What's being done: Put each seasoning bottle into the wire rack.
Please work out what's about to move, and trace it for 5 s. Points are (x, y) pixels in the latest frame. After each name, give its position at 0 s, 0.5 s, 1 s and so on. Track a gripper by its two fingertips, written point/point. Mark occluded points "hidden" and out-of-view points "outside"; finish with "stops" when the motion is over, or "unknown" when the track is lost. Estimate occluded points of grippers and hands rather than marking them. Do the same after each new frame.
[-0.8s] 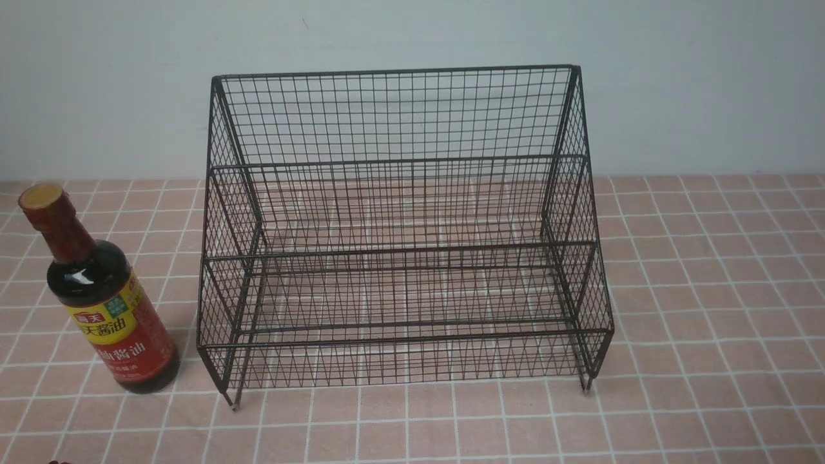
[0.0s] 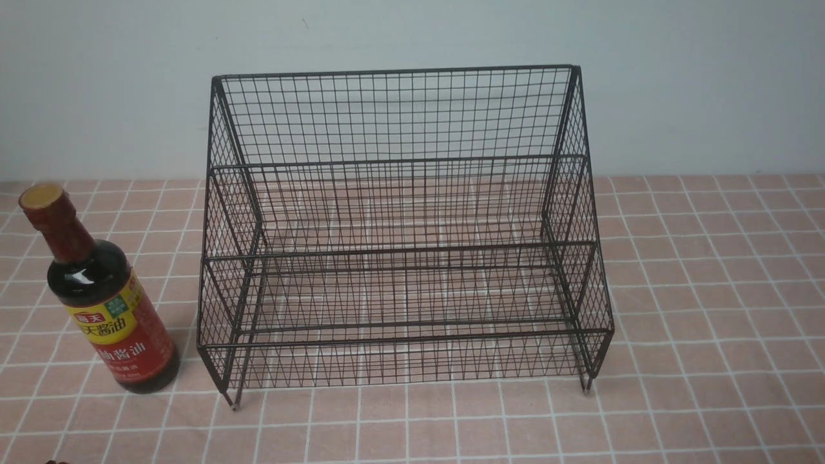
soy sauce bottle with red and yellow label: (106, 303) (106, 303) (106, 303) (106, 303) (106, 303) (106, 303) (96, 285) (21, 106) (149, 113) (241, 124) (277, 148)
robot's left gripper: outside (27, 400)/(27, 400) outside outside/(37, 141) (7, 180)/(99, 170) (49, 199)/(99, 195) (44, 173)/(80, 169) outside outside outside outside

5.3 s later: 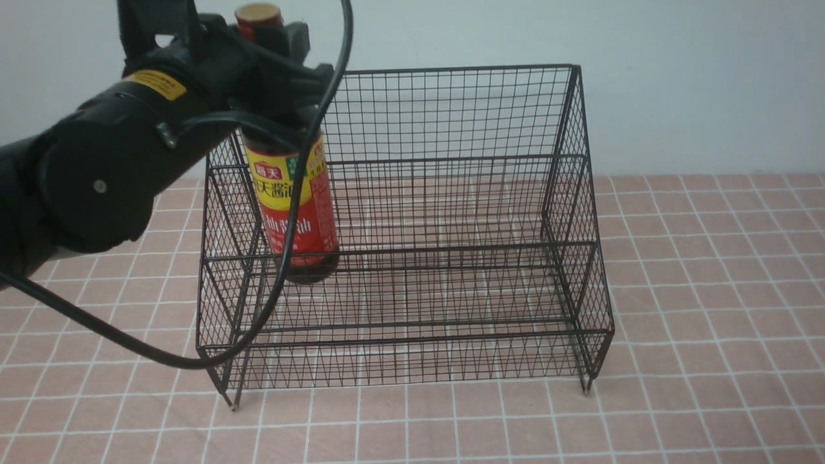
soy sauce bottle with red and yellow label: (286, 164) (312, 207) (322, 220) stops
robot's left gripper: (278, 33)/(309, 35) (309, 104)/(337, 107) (296, 86)/(348, 92) (252, 20)/(299, 35) (107, 111)/(107, 111) outside outside (21, 422)/(21, 422) outside stops

